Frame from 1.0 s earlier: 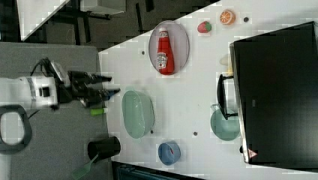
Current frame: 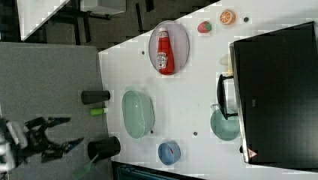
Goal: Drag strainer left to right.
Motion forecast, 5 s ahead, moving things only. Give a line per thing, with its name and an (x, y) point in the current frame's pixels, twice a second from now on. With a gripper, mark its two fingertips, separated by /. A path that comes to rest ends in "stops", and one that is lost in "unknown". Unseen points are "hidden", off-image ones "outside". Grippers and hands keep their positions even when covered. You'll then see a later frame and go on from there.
green oval strainer: (138, 114) (138, 114) (138, 114) (138, 114) (138, 114) (138, 114) (138, 114) (143, 111) (152, 108) (159, 106) (167, 106)
black two-finger gripper: (71, 119)/(84, 139) (92, 114)/(99, 133) (110, 109)/(112, 128) (122, 106)/(125, 124) (135, 102)/(138, 120) (141, 99)/(144, 118) (141, 98)/(144, 117) (149, 99)/(150, 120) (158, 93)/(159, 115) (165, 91)/(167, 113) (173, 89)/(175, 112)

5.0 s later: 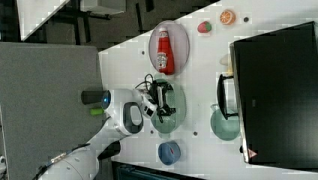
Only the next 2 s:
green oval strainer: (167, 106) (179, 104) (185, 105) (188, 106) (189, 106)
black two-finger gripper: (173, 89)/(176, 111) (188, 86)/(189, 109) (196, 89)/(196, 112) (191, 90)/(194, 112) (182, 90)/(188, 111)

